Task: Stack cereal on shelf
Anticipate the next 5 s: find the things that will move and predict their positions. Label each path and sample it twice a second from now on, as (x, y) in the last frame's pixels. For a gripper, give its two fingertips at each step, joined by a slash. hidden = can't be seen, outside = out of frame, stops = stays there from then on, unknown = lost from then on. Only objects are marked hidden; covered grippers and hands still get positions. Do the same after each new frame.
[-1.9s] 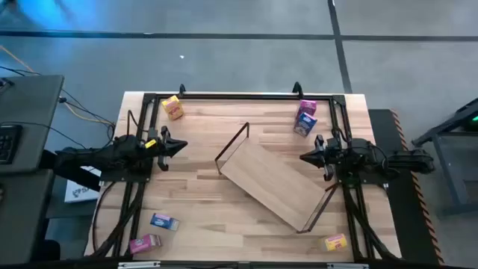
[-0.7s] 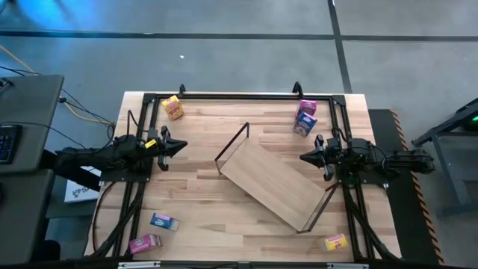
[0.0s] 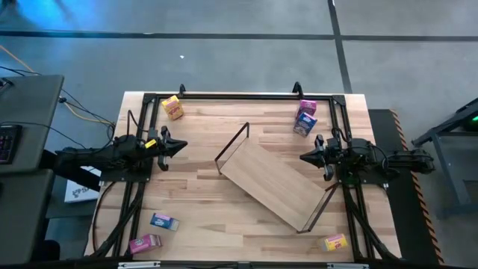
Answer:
yellow cereal box: (173, 108) (173, 108) (173, 108) (173, 108) (173, 108) (173, 108) (173, 108) (173, 108) (174, 104) (190, 92) (230, 113)
robot's left gripper: (188, 144)/(188, 144) (166, 113)/(166, 113) (170, 106)/(178, 108) (171, 98)/(180, 102) (166, 99)/(174, 106) (163, 95)/(172, 103) (165, 99)/(174, 108) (167, 104)/(174, 112) (168, 106)/(172, 110) (183, 80)/(188, 84) (226, 114)/(227, 122)

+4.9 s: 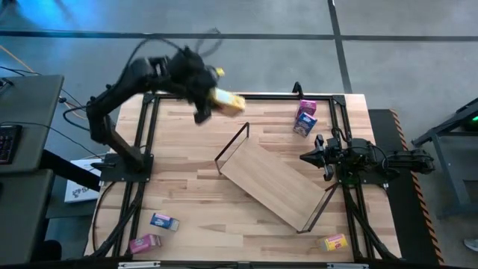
yellow cereal box: (226, 102) (245, 153) hidden hidden hidden hidden hidden hidden hidden hidden hidden
robot's left gripper: (220, 102)/(221, 109) (236, 149)/(234, 157) (255, 154)/(251, 160) (256, 148)/(252, 154) (253, 146)/(249, 152) (253, 146)/(249, 152) (254, 145)/(247, 155) (254, 146)/(247, 155) (254, 142)/(247, 151) (259, 138)/(252, 148) (265, 131)/(260, 143)

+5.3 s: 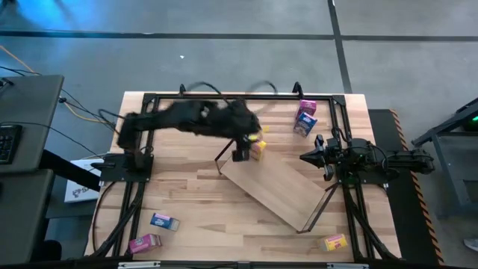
robot's left gripper: (256, 124)/(257, 139) (247, 126)/(251, 139) (238, 124)/(240, 136) (229, 127)/(231, 141) (206, 118)/(207, 130) (205, 117)/(205, 129) (206, 117)/(207, 128) (205, 115)/(207, 125) stops
robot's right gripper: (300, 158)/(300, 158) (300, 158)/(300, 158) (300, 158)/(300, 158) (302, 147)/(302, 147) (317, 114)/(317, 114) (308, 114)/(310, 107) (327, 170)/(324, 162) (346, 223)/(346, 209) (349, 260)/(347, 238) (341, 255)/(338, 233) (339, 255)/(336, 234)

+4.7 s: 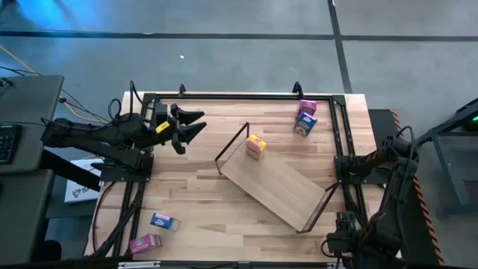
yellow cereal box: hidden hidden hidden hidden hidden (326, 231) (298, 203) (268, 176) hidden hidden hidden
robot's right gripper: (341, 256)/(338, 234) (338, 255)/(335, 234) (337, 256)/(335, 235) (336, 252)/(334, 237) (337, 249)/(336, 240) (351, 258)/(348, 250) (304, 182)/(303, 176) (266, 174)/(268, 168) (258, 168)/(261, 163) (255, 164)/(258, 159) (252, 165)/(258, 156)

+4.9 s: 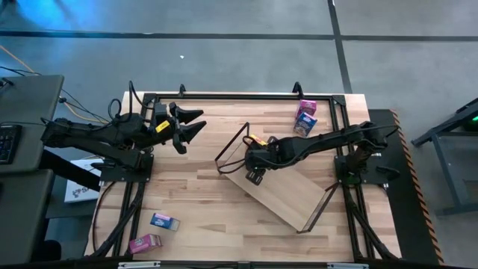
robot's left gripper: (204, 112)/(206, 122) (204, 112)/(206, 122) (202, 117)/(204, 128) (197, 118)/(199, 130) stops
robot's right gripper: (253, 165)/(258, 158) (254, 168)/(260, 158) (286, 174)/(290, 163) (292, 153)/(298, 148) (297, 131)/(302, 123) (302, 114)/(311, 110) (301, 120)/(309, 113) (303, 119)/(313, 110) (302, 121)/(312, 111) (301, 127)/(310, 117) (304, 126)/(309, 120)

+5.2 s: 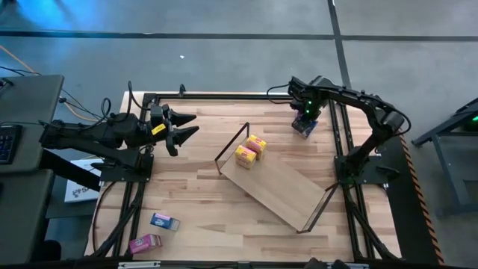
blue cereal box: (305, 126) (298, 147) (289, 161) (281, 164) (277, 163) stops
robot's right gripper: (305, 127)/(309, 123) (303, 147)/(306, 144) (291, 161)/(295, 157) (281, 165)/(285, 161) (276, 165)/(280, 161) (275, 166)/(279, 161) (273, 168)/(279, 159) (277, 160)/(283, 151) (295, 152)/(303, 144) (280, 139)/(284, 133) (280, 140)/(283, 132)

